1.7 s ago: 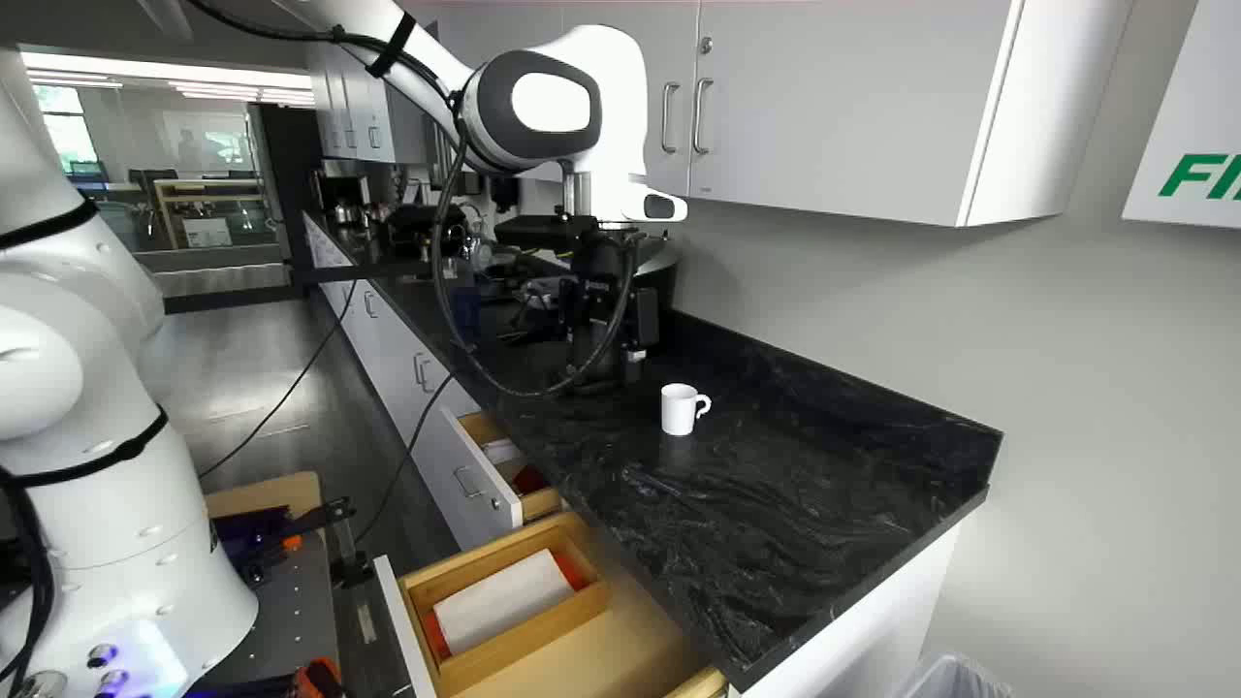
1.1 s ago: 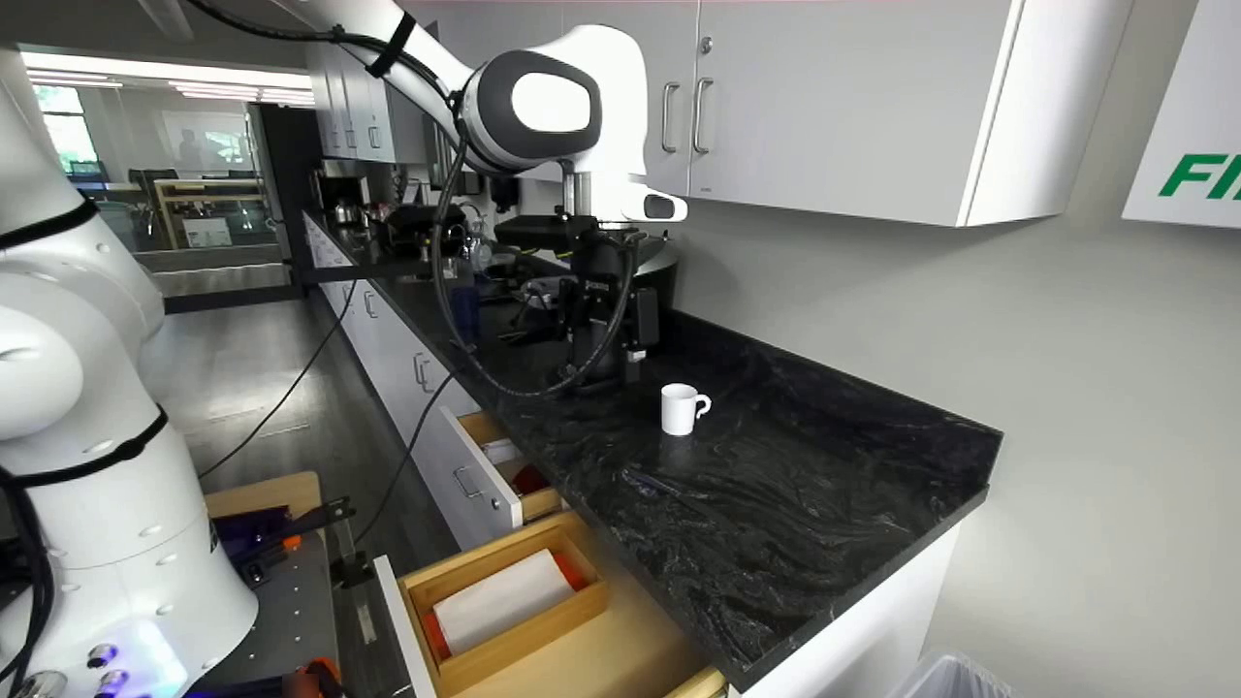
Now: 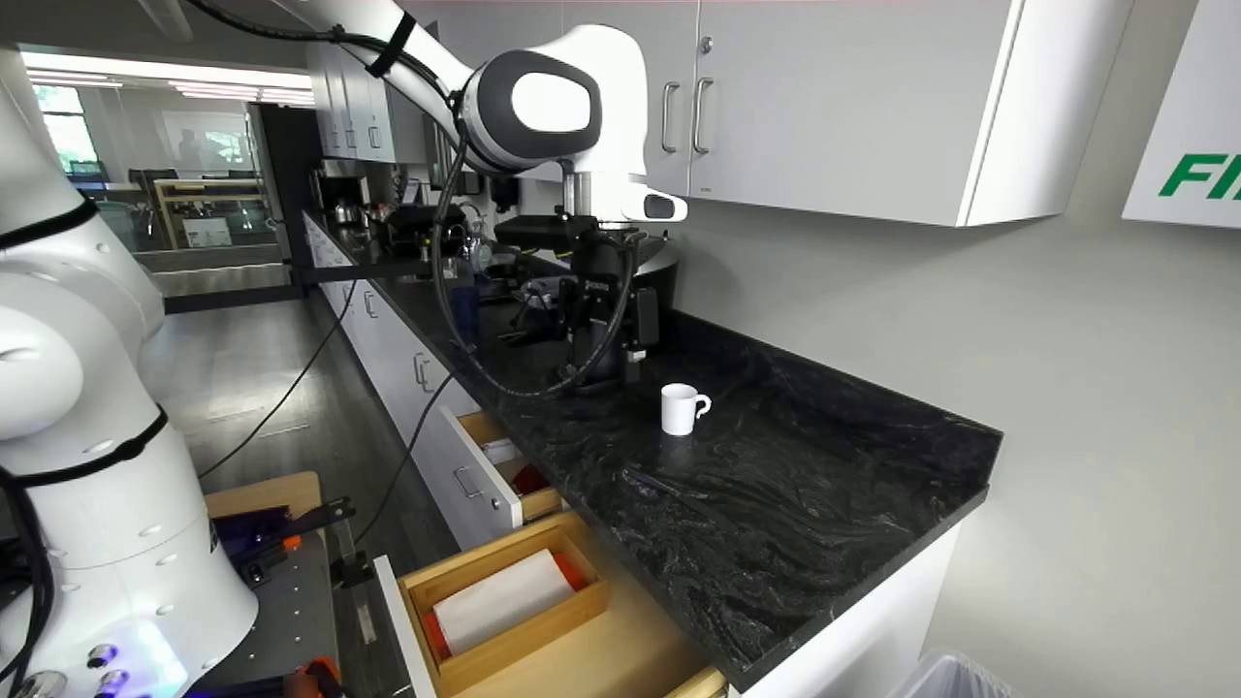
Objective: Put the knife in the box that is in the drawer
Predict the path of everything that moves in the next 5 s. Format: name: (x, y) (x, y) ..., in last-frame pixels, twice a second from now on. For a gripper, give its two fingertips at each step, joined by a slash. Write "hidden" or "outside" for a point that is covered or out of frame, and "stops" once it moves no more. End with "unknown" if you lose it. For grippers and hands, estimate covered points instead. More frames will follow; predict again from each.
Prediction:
gripper: (631, 381)/(585, 365) (631, 382)/(584, 366) (640, 378)/(589, 364) (645, 369)/(594, 351) (642, 368)/(591, 349) (643, 368)/(589, 349) (606, 343)/(557, 325) (607, 346)/(559, 328) (626, 363)/(582, 340) (654, 369)/(610, 345) (659, 366)/(613, 345)

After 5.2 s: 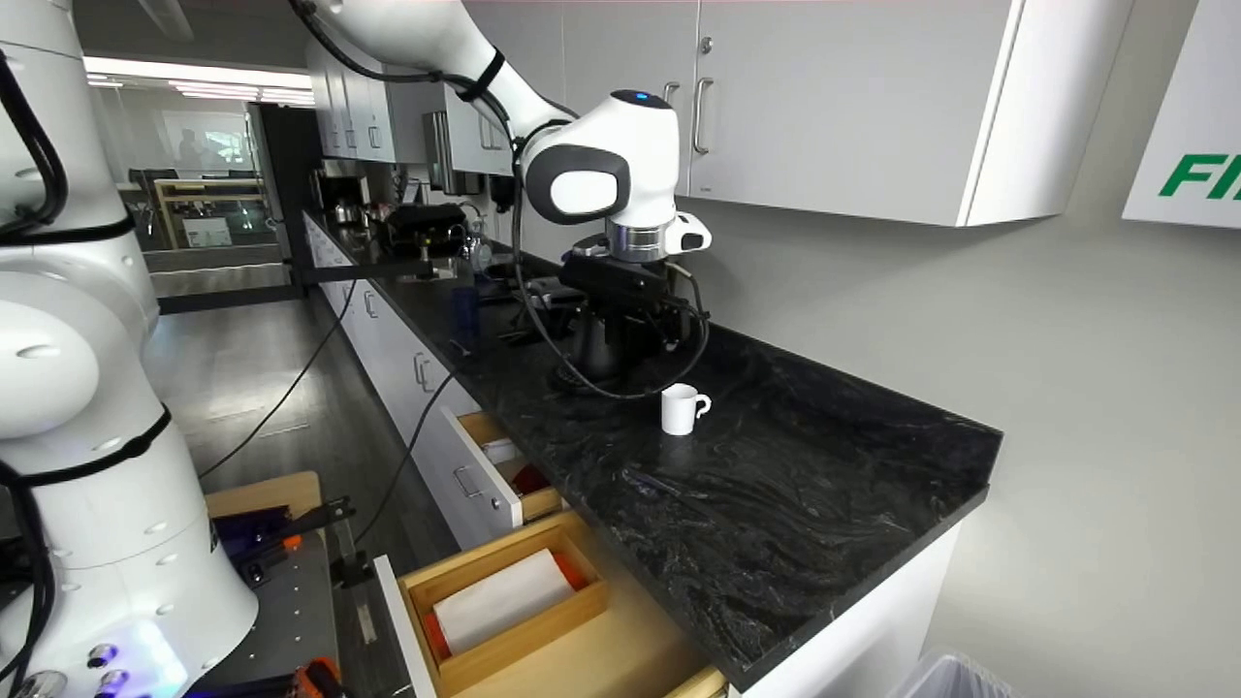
gripper: (665, 360)/(614, 344) (631, 389)/(579, 374) (625, 426)/(573, 408) (627, 429)/(576, 411) (623, 437)/(573, 418) (622, 449)/(569, 437) (633, 450)/(579, 450) (645, 441)/(595, 451) (674, 429)/(635, 446) (683, 436)/(651, 456) (676, 446)/(645, 466)

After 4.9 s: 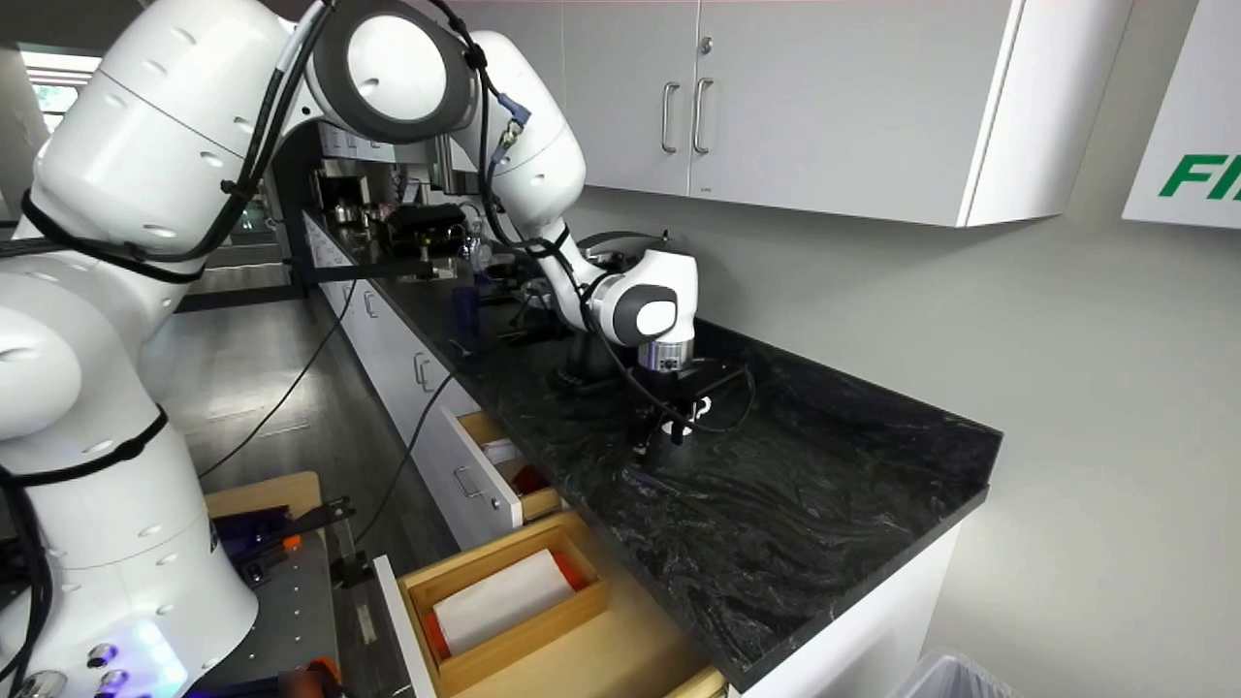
silver metal knife: (671, 496) (671, 496) (671, 496) (671, 496) (671, 496) (667, 499) (658, 506) (655, 502) (661, 481) (646, 474) (623, 473)
gripper: (677, 444)/(646, 464) (677, 458)/(645, 477) (677, 460)/(643, 479) (674, 466)/(637, 484) (668, 471)/(630, 490) (653, 479)/(626, 493) (637, 488)/(629, 493) (637, 488)/(629, 492) (652, 460)/(644, 464) (636, 459)/(628, 463) (608, 466)/(600, 471)

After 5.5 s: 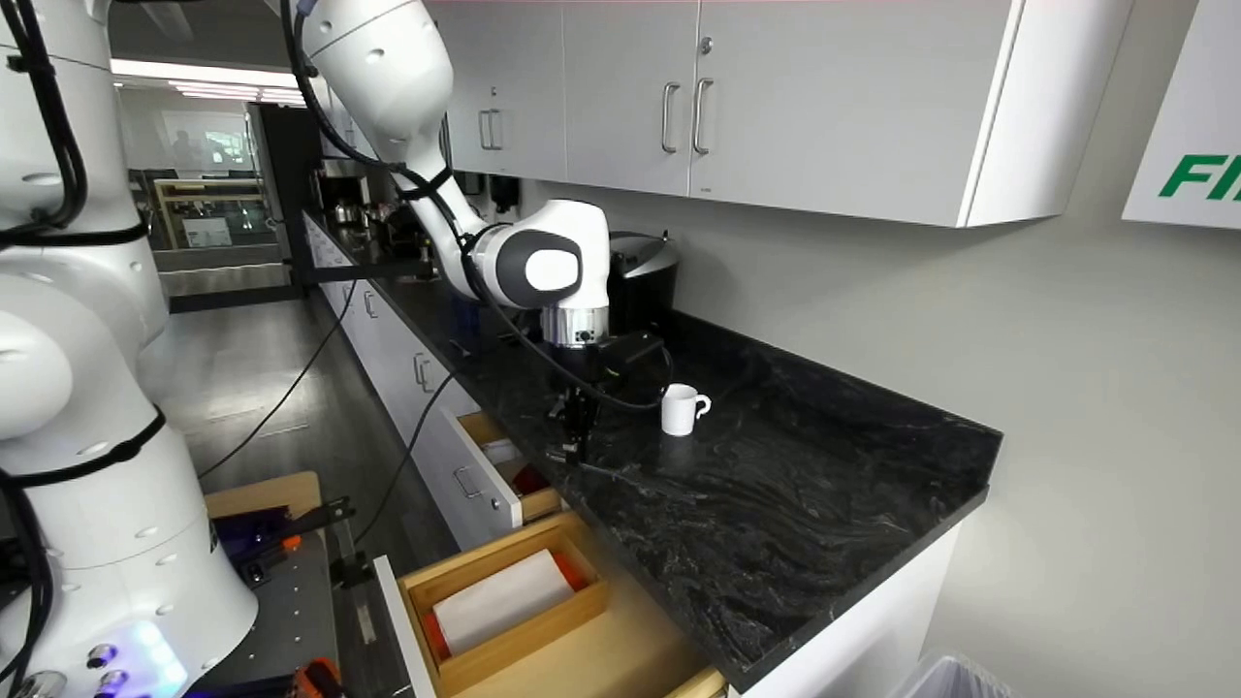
silver metal knife: (601, 471) (596, 462) (590, 453) (571, 452) (535, 460) (504, 474) (482, 480) (458, 488) (457, 493) (480, 492) (495, 491)
gripper: (582, 459)/(576, 463) (554, 452)/(552, 455) (551, 452)/(553, 454) (535, 452)/(539, 454) (501, 460)/(505, 461) (469, 469)/(471, 472) (447, 469)/(447, 473) (424, 481)/(426, 485) (416, 486)/(418, 490) (445, 484)/(447, 489) (458, 482)/(459, 487)

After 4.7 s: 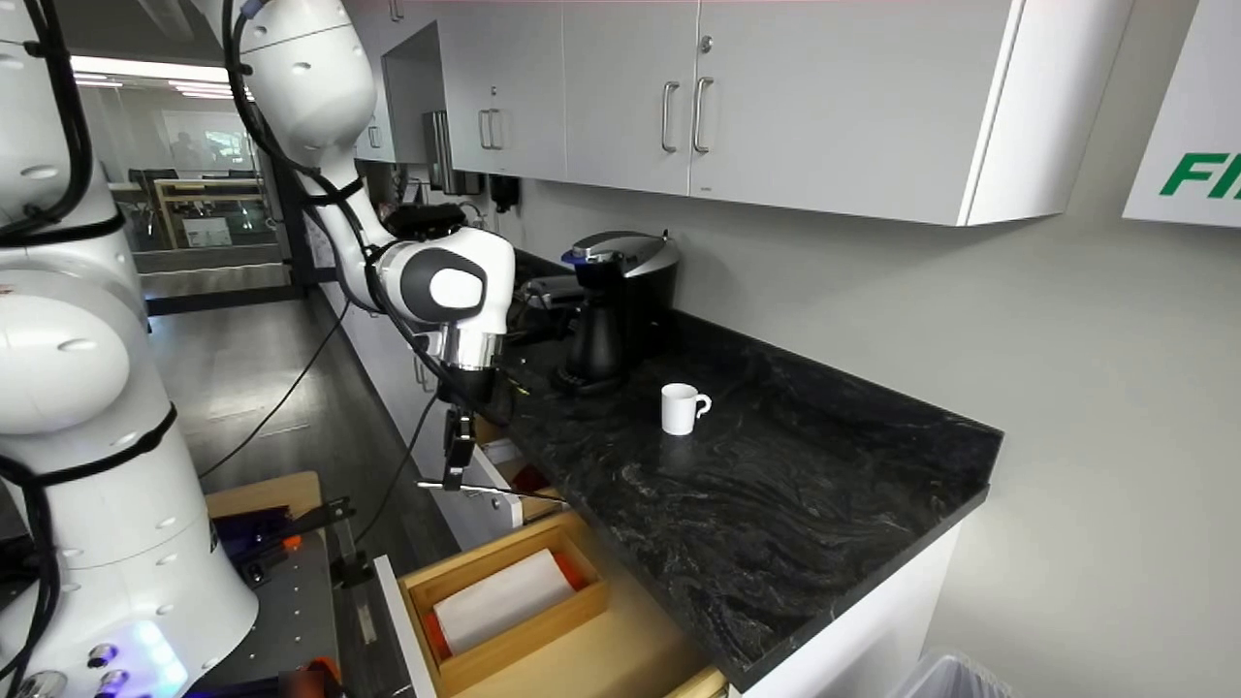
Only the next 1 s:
silver metal knife: (491, 491) (497, 497) (498, 589)

